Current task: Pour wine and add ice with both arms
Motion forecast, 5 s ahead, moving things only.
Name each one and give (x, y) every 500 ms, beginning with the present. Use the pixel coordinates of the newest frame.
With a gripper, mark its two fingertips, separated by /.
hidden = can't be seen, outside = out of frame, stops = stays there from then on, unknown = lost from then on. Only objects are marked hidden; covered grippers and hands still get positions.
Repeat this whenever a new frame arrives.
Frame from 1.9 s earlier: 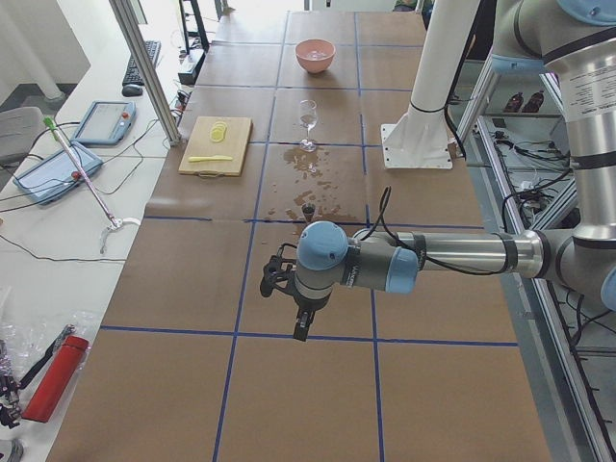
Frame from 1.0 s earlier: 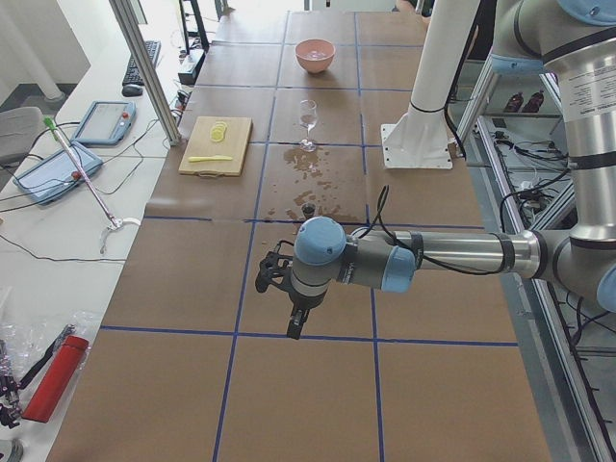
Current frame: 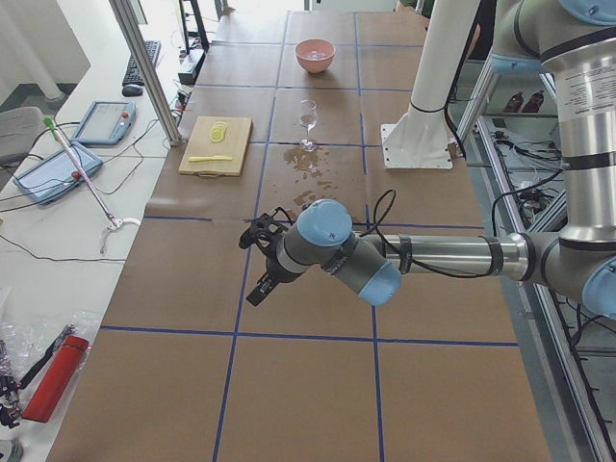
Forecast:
robot's left gripper: (253, 298)/(275, 272) (243, 277)/(268, 253) (251, 245)/(271, 220) (259, 214)/(275, 190) (270, 204)/(282, 182) (287, 209)/(296, 188) (297, 216)/(304, 196) (301, 222)/(307, 201) (301, 227)/(307, 207) (304, 224)/(307, 212) (306, 223)/(309, 213)

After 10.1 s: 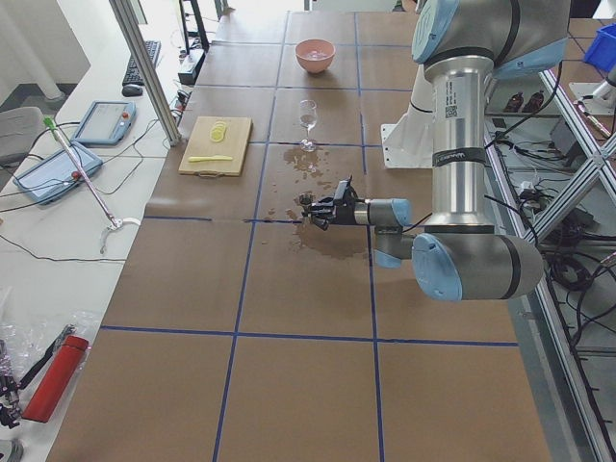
steel jigger: (306, 210) (312, 189) (318, 167) (323, 146) (322, 130) (322, 114) (320, 112) stops
robot's left gripper: (302, 212)/(305, 208) (306, 195)/(309, 191) (319, 165)/(323, 164) (319, 151)/(324, 149) (317, 135)/(322, 134) (319, 118)/(323, 117) stops

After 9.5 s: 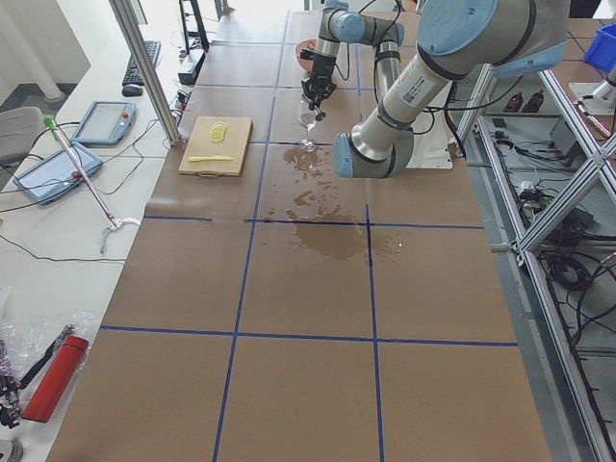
steel jigger: (314, 109) (310, 110) (306, 112) (301, 117) (287, 145) (294, 168) (301, 192) (308, 214) (310, 216) stops
robot's left gripper: (311, 112)/(316, 112) (311, 109)/(316, 109) (302, 110)/(307, 110) (297, 125)/(301, 124) (284, 149)/(287, 147) (278, 177)/(281, 173) (293, 205)/(295, 201) (305, 218)/(307, 213) (307, 221)/(309, 217) (308, 222)/(310, 217) (307, 225)/(313, 211)

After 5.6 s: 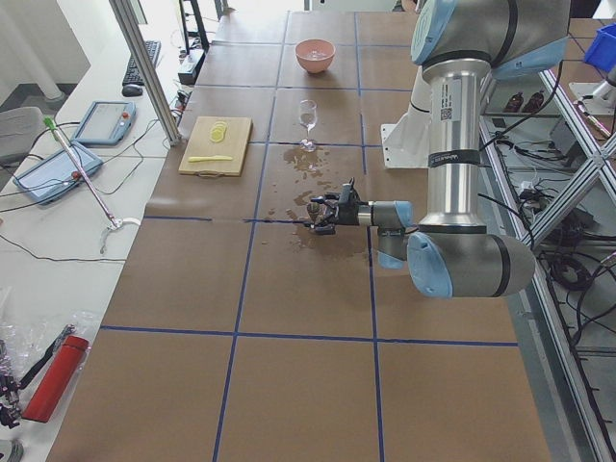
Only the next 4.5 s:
robot's left gripper: (304, 222)/(310, 201) (303, 207)/(311, 186) (297, 189)/(310, 172) (256, 185)/(276, 176) (208, 203)/(235, 195) (194, 252)/(219, 233) (227, 311)/(242, 282) (271, 333)/(279, 298) (272, 330)/(281, 296) (268, 327)/(279, 293)
robot's right gripper: (323, 5)/outside (323, 4)/outside (322, 4)/outside (322, 4)/outside (323, 5)/outside (323, 5)/outside (323, 4)/outside (322, 3)/outside outside (309, 20)/(311, 13)

